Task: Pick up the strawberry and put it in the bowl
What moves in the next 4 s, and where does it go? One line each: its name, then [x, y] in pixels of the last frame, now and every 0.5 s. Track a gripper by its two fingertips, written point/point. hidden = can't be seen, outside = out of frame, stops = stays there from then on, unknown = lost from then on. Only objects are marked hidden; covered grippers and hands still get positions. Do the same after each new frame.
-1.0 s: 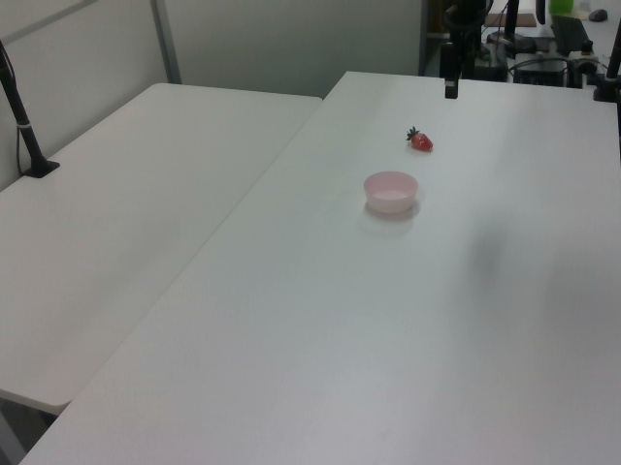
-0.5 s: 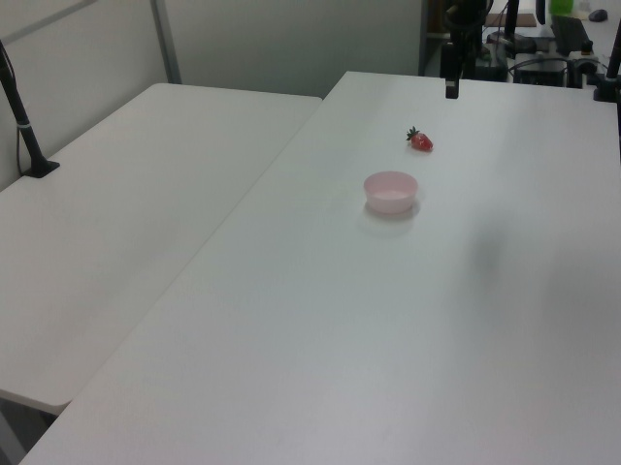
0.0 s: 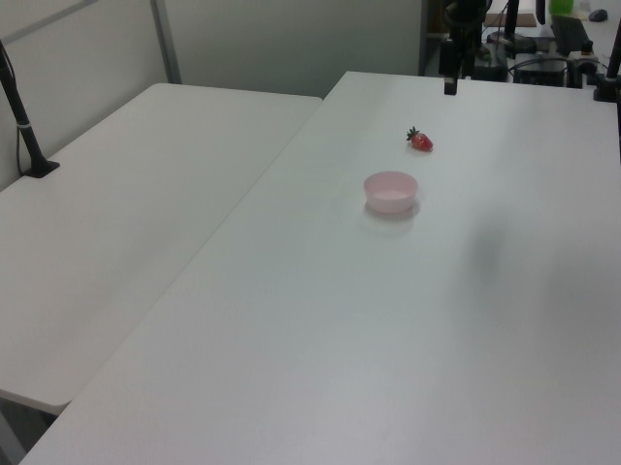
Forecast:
red strawberry: [420, 141] [420, 141] [420, 141] [420, 141] [420, 141] [407, 132] [387, 151] [384, 177] [390, 189]
gripper: [466, 77]/[450, 95] [449, 76]/[430, 92] [439, 119]/[420, 136] [432, 134]/[411, 148] [422, 141]/[413, 148] [408, 107]/[399, 113] [381, 138]/[373, 144] [381, 170]/[372, 179] [393, 149]/[372, 166]

